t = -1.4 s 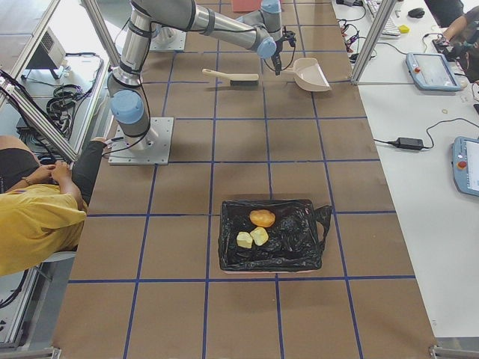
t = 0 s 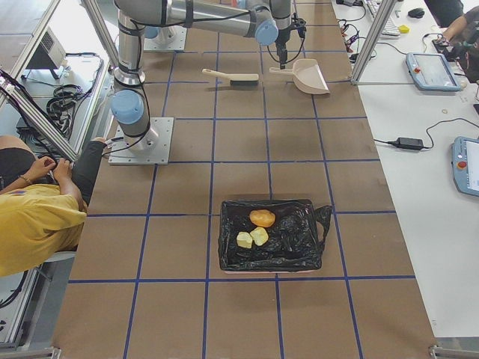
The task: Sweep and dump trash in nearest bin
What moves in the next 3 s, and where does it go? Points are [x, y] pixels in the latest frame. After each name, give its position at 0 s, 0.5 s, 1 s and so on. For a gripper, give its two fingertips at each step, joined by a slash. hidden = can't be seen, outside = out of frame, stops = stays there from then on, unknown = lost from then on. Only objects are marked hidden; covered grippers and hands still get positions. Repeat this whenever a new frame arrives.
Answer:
robot's right gripper: [279, 56]/[282, 69] [262, 46]/[264, 61] [252, 44]/[253, 59] stops

